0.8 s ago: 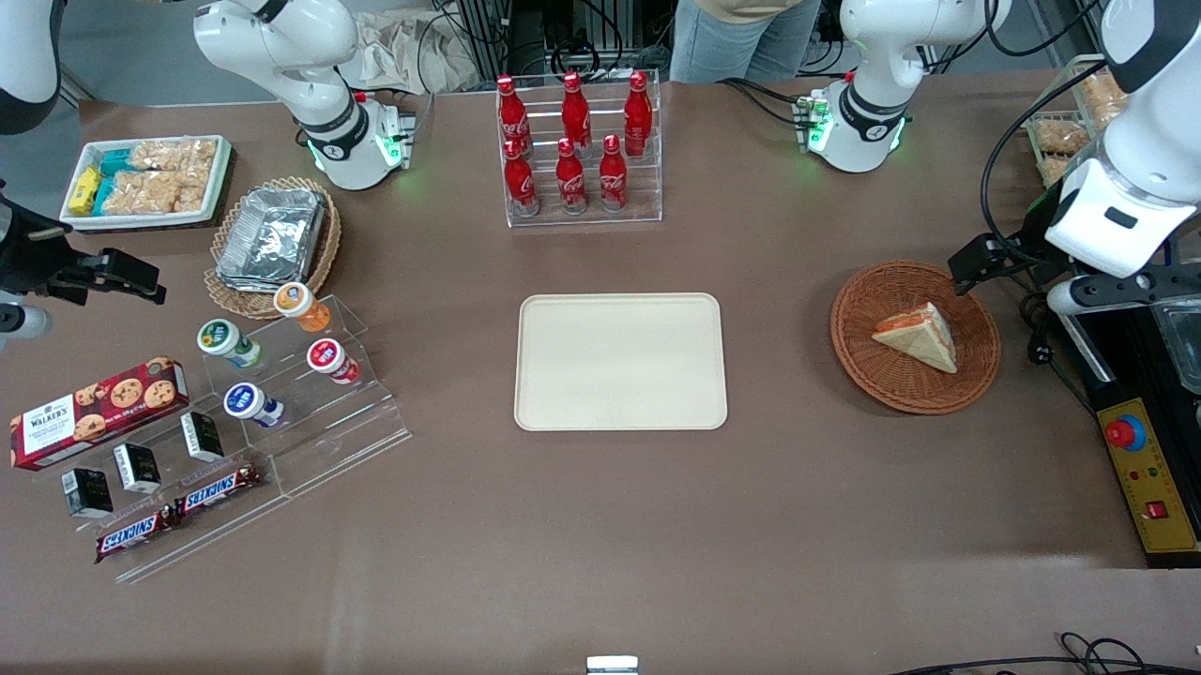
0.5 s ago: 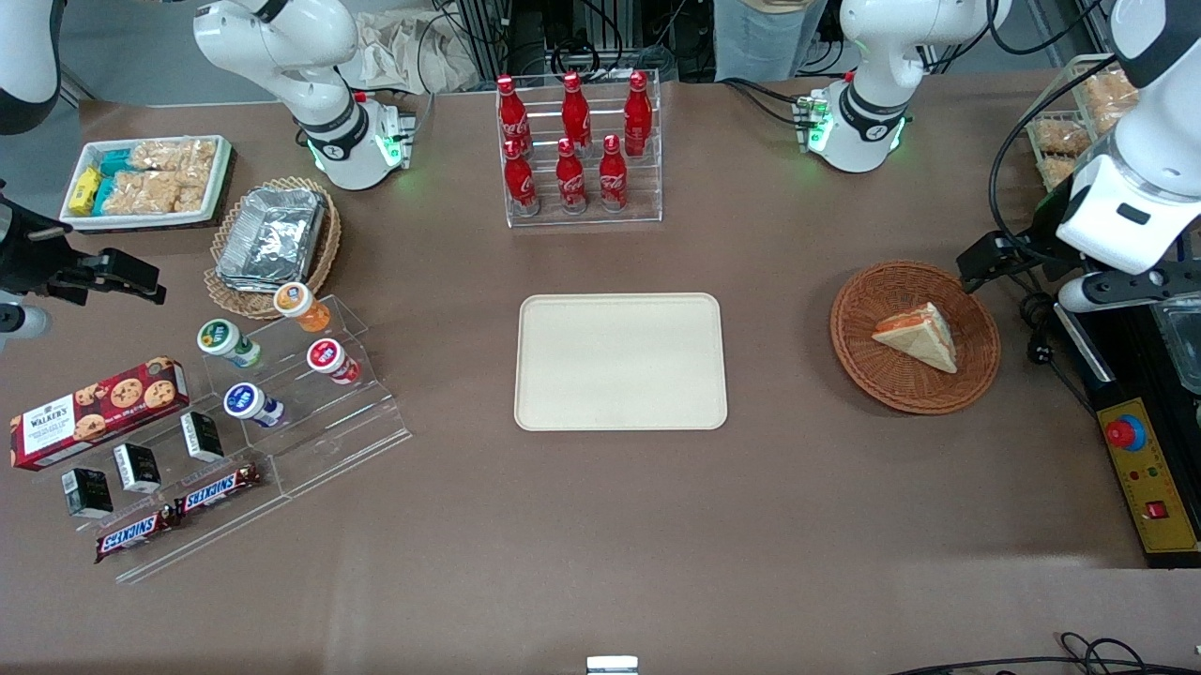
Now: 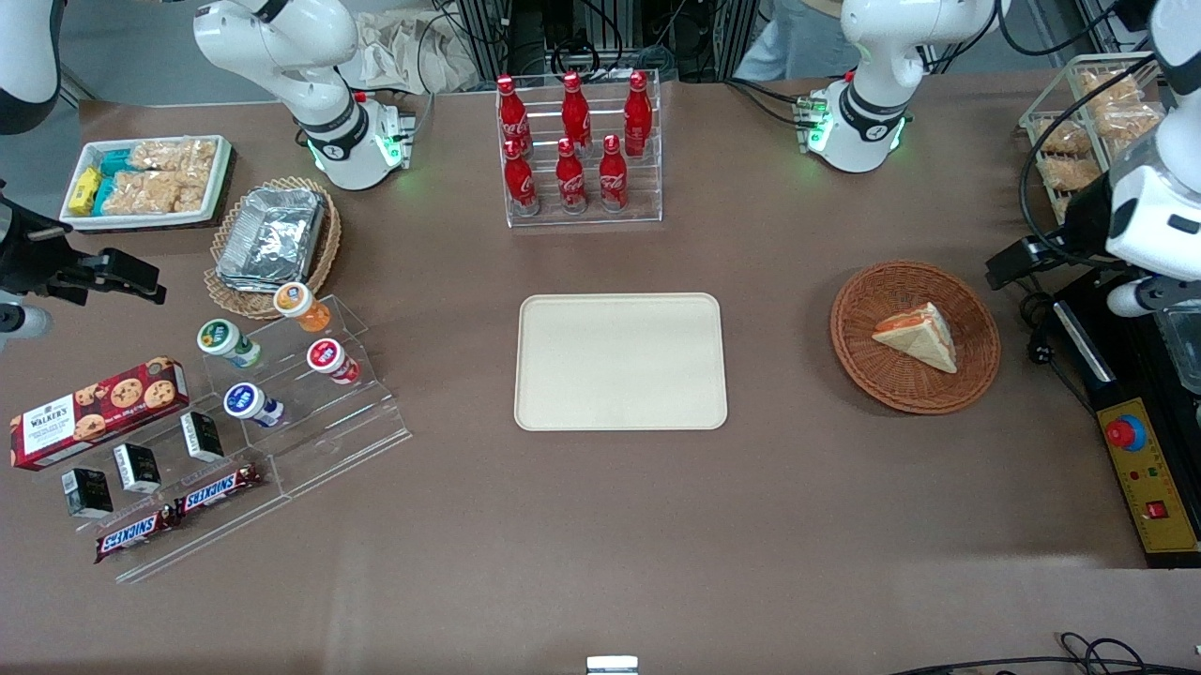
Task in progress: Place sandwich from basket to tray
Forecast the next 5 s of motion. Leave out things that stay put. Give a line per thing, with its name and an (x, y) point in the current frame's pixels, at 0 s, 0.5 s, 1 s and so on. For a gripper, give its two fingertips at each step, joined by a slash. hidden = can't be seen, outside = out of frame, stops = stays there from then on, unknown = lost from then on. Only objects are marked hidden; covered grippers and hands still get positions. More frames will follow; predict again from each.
gripper: (991, 284)/(1059, 262) (1029, 267)/(1085, 229) (1031, 247)/(1063, 199) (1012, 246)/(1030, 194) (992, 278)/(1007, 226) (960, 327)/(970, 278) (936, 335)/(946, 289) (919, 345)/(930, 301) (913, 346)/(923, 311) (920, 345)/(925, 329) (929, 326)/(935, 313)

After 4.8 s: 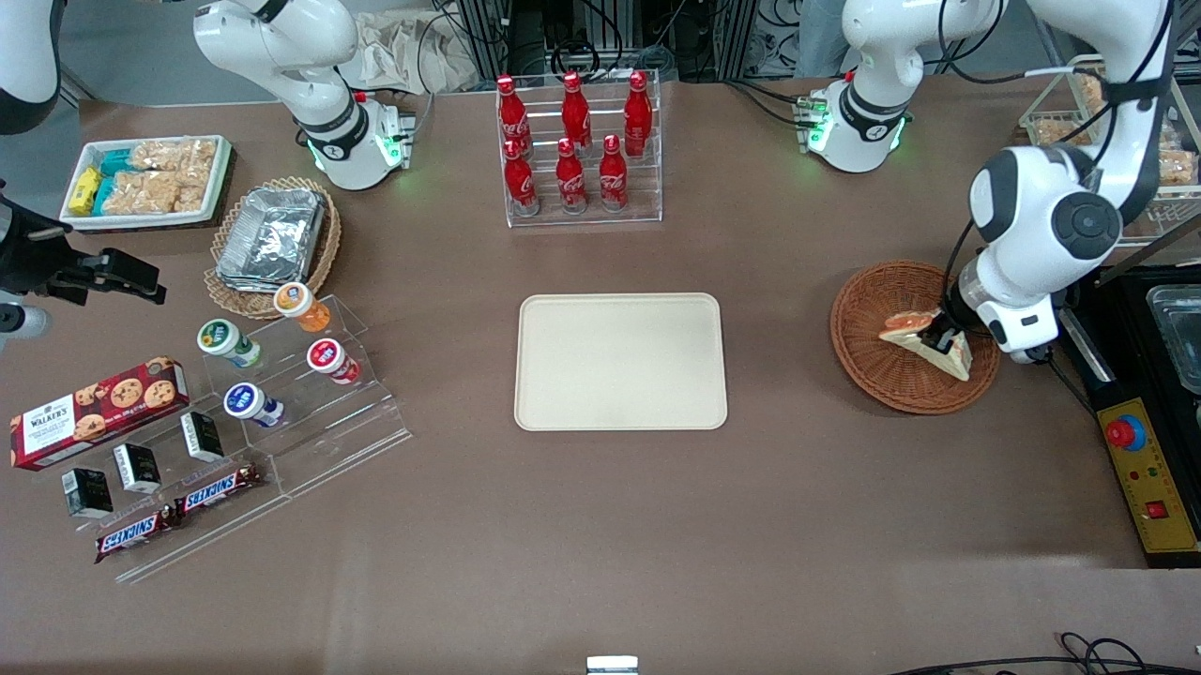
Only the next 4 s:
triangular sandwich: (933, 341) (876, 320) (816, 305) (743, 329) (711, 364) (702, 367) stops
gripper: (925, 339)/(931, 325) (910, 312)/(919, 300) (807, 287)/(821, 279) (734, 295)/(749, 292) (706, 334)/(720, 334) (697, 346)/(710, 346) (677, 357)/(723, 354) (699, 401)/(757, 386) (812, 393)/(877, 379)

